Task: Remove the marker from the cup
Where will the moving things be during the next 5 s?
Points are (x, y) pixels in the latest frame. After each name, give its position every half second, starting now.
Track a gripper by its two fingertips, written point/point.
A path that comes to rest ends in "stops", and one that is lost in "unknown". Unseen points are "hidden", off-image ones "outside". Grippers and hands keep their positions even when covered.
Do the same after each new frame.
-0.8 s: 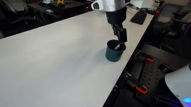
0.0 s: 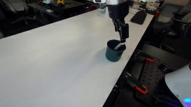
red-capped marker: (117, 48) (117, 48) (117, 48) (117, 48) (117, 48) (116, 48) (114, 44) (111, 30) (108, 16) (105, 7) (105, 19)
dark teal cup: (115, 51) (115, 51) (115, 51) (115, 51) (116, 51) (116, 50) (114, 50) (113, 49) (112, 49) stops
gripper: (117, 31)/(122, 42) (114, 32)/(119, 42) (116, 38)/(119, 43) (117, 40)/(121, 47) (119, 43)/(122, 48) (120, 45)/(122, 47) (119, 42)/(120, 44) (119, 34)/(120, 36) (119, 9)/(120, 11) (110, 5)/(109, 7) (113, 20)/(113, 22)

